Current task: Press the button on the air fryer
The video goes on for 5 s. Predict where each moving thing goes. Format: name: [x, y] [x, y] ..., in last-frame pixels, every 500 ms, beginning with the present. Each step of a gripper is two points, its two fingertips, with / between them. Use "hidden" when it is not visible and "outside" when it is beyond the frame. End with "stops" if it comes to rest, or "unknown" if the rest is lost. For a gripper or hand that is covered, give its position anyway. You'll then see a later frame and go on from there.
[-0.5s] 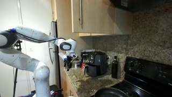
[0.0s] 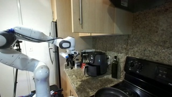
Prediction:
gripper: [72, 69]/[68, 66] [76, 65]/[72, 63] [80, 62]/[76, 60] [81, 61]/[78, 59] [85, 62]/[82, 59] [86, 61]/[83, 59] [87, 62]/[84, 59] [89, 62]/[86, 60] stops

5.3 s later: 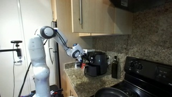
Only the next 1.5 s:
gripper: [89, 61]/[86, 58] [90, 61]/[87, 58] [90, 61]/[87, 59] [83, 63]/[80, 60]

